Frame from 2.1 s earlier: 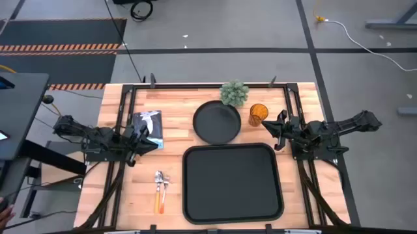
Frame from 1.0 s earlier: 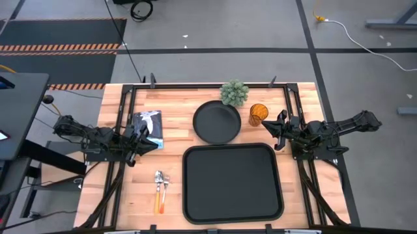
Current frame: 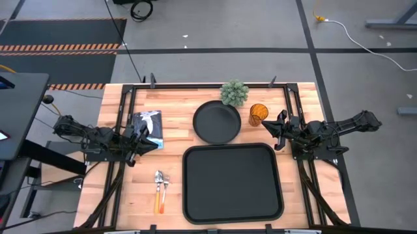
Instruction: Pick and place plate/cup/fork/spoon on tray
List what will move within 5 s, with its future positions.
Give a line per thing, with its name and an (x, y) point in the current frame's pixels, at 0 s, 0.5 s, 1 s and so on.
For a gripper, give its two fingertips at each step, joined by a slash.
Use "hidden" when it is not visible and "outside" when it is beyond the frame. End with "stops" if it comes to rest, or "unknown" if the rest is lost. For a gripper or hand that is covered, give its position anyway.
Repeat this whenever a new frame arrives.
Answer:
robot's left gripper: (158, 146)/(157, 147) (154, 136)/(153, 137) (156, 151)/(155, 152) (157, 157)/(156, 158) (160, 146)/(160, 148) (158, 133)/(159, 135) (159, 122)/(159, 123) (162, 121)/(163, 122) (166, 122)/(166, 123) (176, 123)/(176, 124) (192, 124)/(192, 126)
robot's right gripper: (261, 122)/(262, 121) (261, 122)/(262, 121) (261, 122)/(262, 121) (261, 122)/(262, 121) (264, 118)/(264, 118) (266, 117)/(266, 117) (269, 116)/(269, 115) (259, 114)/(259, 114) (254, 117)/(254, 116) (254, 114)/(254, 114) (257, 104)/(258, 104)

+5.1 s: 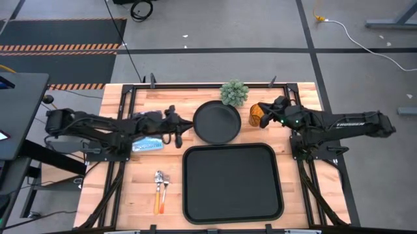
amber plastic cup: (258, 114) (258, 114) (258, 114) (258, 114) (258, 114) (256, 115) (250, 115) (247, 116) stops
robot's left gripper: (195, 123)/(196, 125) (214, 119)/(214, 123) (224, 118)/(225, 125) (236, 113)/(237, 120) (242, 111)/(242, 118) (244, 112)/(243, 119) (239, 116)/(238, 123) (239, 118)/(237, 124) (241, 118)/(239, 124) stops
robot's right gripper: (258, 103)/(259, 103) (265, 105)/(265, 104) (274, 99)/(274, 99) (273, 105)/(273, 105) (270, 109)/(270, 109) (265, 112)/(265, 112) (258, 116)/(258, 116) (254, 120)/(255, 120) (253, 121)/(254, 121) (256, 119)/(256, 119) (256, 119)/(256, 119)

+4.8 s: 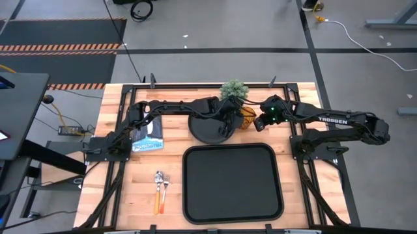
amber plastic cup: (246, 117) (246, 117) (244, 117) (242, 116) (248, 129) (251, 143) (252, 156) (252, 157) (257, 157) (260, 157) (261, 155)
robot's left gripper: (242, 119)/(240, 123) (242, 116)/(239, 122) (240, 119)/(237, 124) (238, 123)/(238, 123) (243, 132)/(243, 133) (251, 162)/(251, 162) (248, 163)/(248, 164) (248, 163)/(247, 165) (252, 161)/(249, 166) (257, 160)/(254, 165) (259, 159)/(256, 163)

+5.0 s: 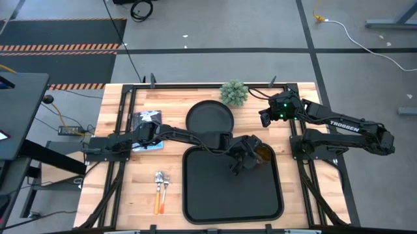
robot's left gripper: (259, 159)/(256, 163) (260, 157)/(257, 161) (248, 154)/(247, 157) (245, 154)/(244, 157) (249, 164)/(249, 165) (252, 163)/(252, 164) (258, 160)/(258, 161) (248, 163)/(248, 163) (235, 163)/(235, 163) (219, 156)/(219, 156) (217, 145)/(217, 145)
robot's right gripper: (259, 112)/(259, 112) (259, 112)/(259, 112) (258, 112)/(259, 112) (258, 112)/(258, 112) (258, 112)/(258, 112) (258, 112)/(258, 112) (258, 112)/(258, 112) (253, 106)/(254, 106) (245, 112)/(245, 112) (244, 110)/(244, 110) (243, 107)/(243, 107)

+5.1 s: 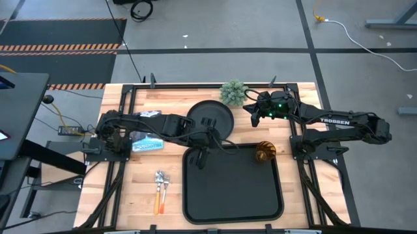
robot's left gripper: (215, 144)/(215, 145) (206, 147)/(205, 147) (192, 140)/(192, 140) (178, 133)/(178, 134) (170, 130)/(170, 130) (164, 127)/(164, 127) stops
robot's right gripper: (243, 107)/(243, 107) (241, 108)/(242, 108) (238, 114)/(238, 113) (234, 112)/(234, 112) (237, 116)/(240, 113) (236, 118)/(241, 115) (231, 123)/(235, 120) (229, 124)/(232, 120) (229, 136)/(227, 130) (225, 127)/(228, 122) (228, 119)/(233, 116)

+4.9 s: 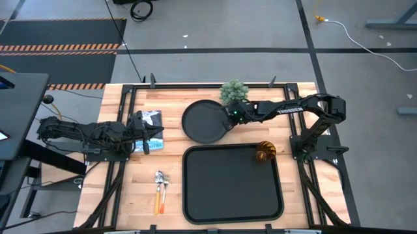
round black plate: (206, 122) (206, 122) (206, 122) (206, 122) (205, 122) (205, 127) (205, 133) (205, 142) (208, 156) (207, 166) (214, 175)
robot's right gripper: (228, 119)/(233, 116) (229, 120)/(234, 117) (226, 120)/(231, 118) (225, 121)/(231, 119) (226, 120)/(228, 119) (227, 118)/(227, 118) (223, 118)/(223, 118) (222, 124)/(222, 124) (220, 132)/(220, 132) (216, 142)/(216, 141) (217, 148)/(217, 147)

